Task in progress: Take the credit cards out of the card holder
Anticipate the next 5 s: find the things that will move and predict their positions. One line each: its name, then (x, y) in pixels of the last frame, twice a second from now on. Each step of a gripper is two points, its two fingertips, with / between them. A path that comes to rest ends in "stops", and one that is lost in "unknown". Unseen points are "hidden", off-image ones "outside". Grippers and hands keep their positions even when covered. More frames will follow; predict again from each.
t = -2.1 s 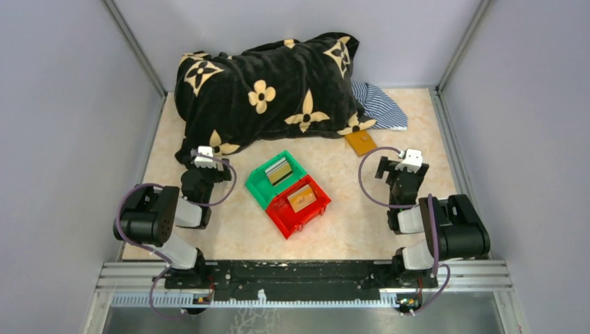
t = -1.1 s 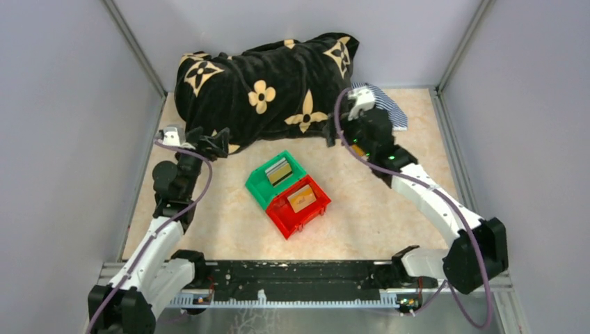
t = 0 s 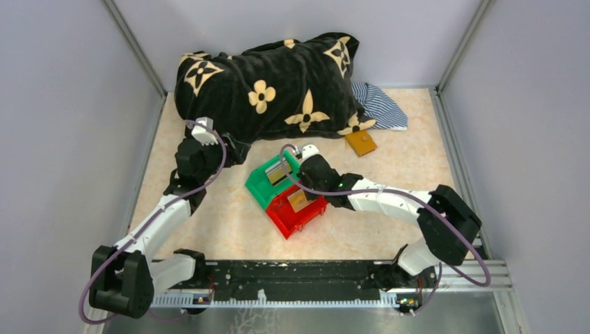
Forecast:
green plastic bin: (274, 180) (273, 183) (275, 189) (276, 191) (276, 191) (275, 190) (275, 189) (274, 181) (274, 175) (275, 168) (278, 167)
red plastic bin: (298, 207) (303, 204) (312, 194) (314, 191) (314, 191) (314, 192) (313, 192) (312, 184) (312, 175) (312, 166) (311, 159)
robot's left gripper: (232, 146)/(250, 145) (231, 147)/(249, 146) (232, 148)/(250, 147) (234, 155)/(251, 152) (238, 157)/(256, 153) (245, 175)/(264, 174) (239, 176)/(260, 174) (240, 169)/(261, 167) (240, 161)/(262, 158) (240, 151)/(261, 147) (237, 152)/(260, 147)
robot's right gripper: (305, 188)/(305, 188) (313, 180)/(313, 180) (309, 172)/(309, 172) (318, 164)/(319, 163) (329, 159)/(340, 157) (327, 173)/(334, 172) (325, 176)/(332, 175) (325, 171)/(333, 169) (325, 161)/(333, 160) (325, 147)/(332, 146) (320, 147)/(332, 145)

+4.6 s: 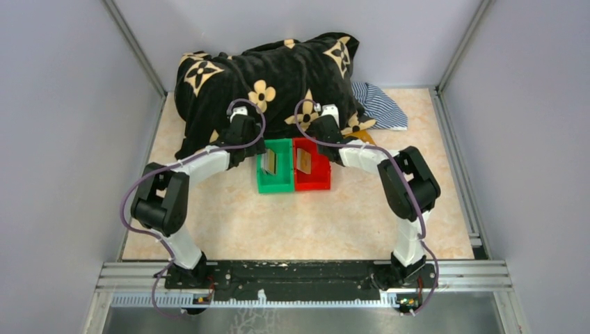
red plastic bin: (312, 164) (311, 157) (311, 152) stops
mustard yellow card holder: (360, 142) (360, 142) hidden hidden (362, 141) (356, 154) (341, 190) (338, 197) stops
robot's left gripper: (240, 149)/(261, 146) (234, 154)/(258, 148) (229, 145)/(253, 138) (244, 146)/(267, 143) (247, 158)/(270, 156) (246, 158)/(269, 157) (250, 161)/(273, 160) (265, 168)/(285, 169) (279, 176)/(299, 180) (305, 197)/(325, 207) (310, 189)/(330, 198)
robot's right gripper: (325, 145)/(332, 144) (317, 149)/(331, 147) (315, 137)/(332, 134) (347, 133)/(366, 135) (353, 135)/(371, 136) (352, 149)/(365, 151) (329, 191)/(344, 191) (339, 182)/(340, 182) (340, 196)/(341, 196) (340, 202)/(340, 202) (340, 202)/(340, 202)

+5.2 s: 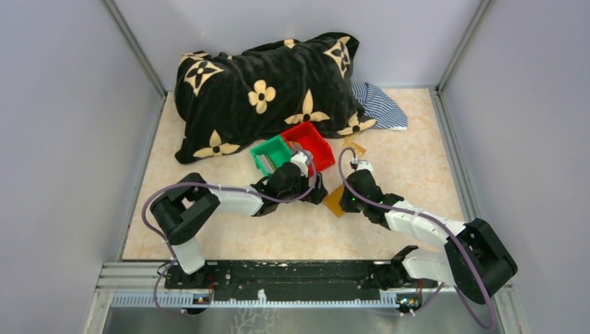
robot's left gripper: (306, 184)/(326, 191) (301, 181)/(322, 186) (318, 194)/(337, 204) (320, 205)/(338, 215) (324, 209)/(341, 220) (318, 203)/(336, 209) (334, 200)/(334, 200) (338, 202)/(338, 202) stops
robot's right gripper: (340, 202)/(341, 202) (345, 207)/(345, 207) (353, 194)/(354, 194) (352, 191)/(353, 191) (342, 190)/(343, 191) (345, 180)/(355, 181) (354, 189)/(355, 189) (353, 195)/(354, 195) (349, 197)/(353, 197) (344, 205)/(354, 205) (347, 208)/(354, 207)

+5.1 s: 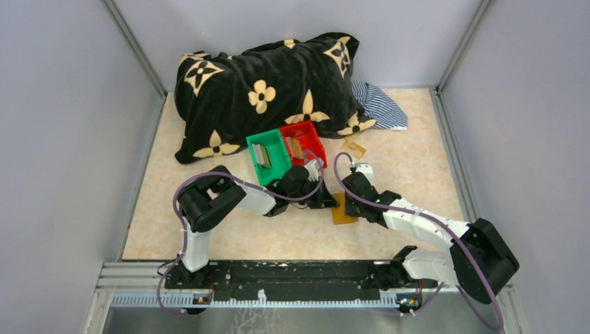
robot's right gripper: (348, 208)/(353, 208) (348, 206)/(350, 206) (349, 206)/(358, 207) (345, 206)/(354, 205) (350, 203)/(350, 203) (355, 203)/(355, 203) (365, 205)/(367, 206) (365, 199)/(372, 201) (341, 200)/(342, 200) (350, 205)/(351, 205) (360, 207)/(361, 207)

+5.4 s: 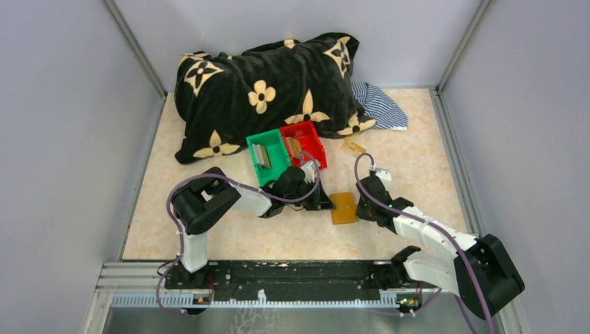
mustard yellow card holder: (343, 208) (337, 207) (331, 205) (329, 205) (330, 205) stops
robot's left gripper: (334, 206)/(336, 206) (330, 203)/(333, 204) (327, 205)/(330, 205) (323, 193)/(326, 194) (316, 209)/(319, 209) (319, 208)/(322, 208) stops
robot's right gripper: (359, 210)/(360, 211) (351, 208)/(352, 208) (345, 207)/(345, 207) (333, 196)/(333, 196) (328, 203)/(332, 203) (333, 203)/(337, 203) (351, 206)/(354, 206) (340, 208)/(347, 209) stops

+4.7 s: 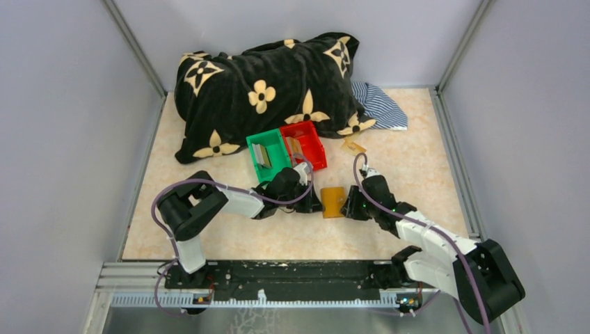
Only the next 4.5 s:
mustard yellow card holder: (333, 202) (332, 200) (329, 197) (325, 196) (322, 195) (321, 195) (321, 195) (322, 195) (322, 196) (322, 200)
robot's left gripper: (323, 209)/(325, 209) (323, 209)/(326, 209) (323, 209)/(326, 209) (323, 209)/(326, 209) (305, 206)/(308, 207) (307, 194)/(310, 195) (314, 192)/(317, 192) (320, 182)/(324, 182) (321, 185)/(324, 186) (316, 194)/(320, 195)
robot's right gripper: (341, 210)/(346, 211) (342, 209)/(346, 209) (338, 198)/(338, 198) (329, 198)/(329, 198) (324, 200)/(324, 200) (319, 202)/(319, 202) (319, 202)/(319, 202) (318, 203)/(318, 203) (318, 203)/(318, 203) (325, 204)/(327, 204)

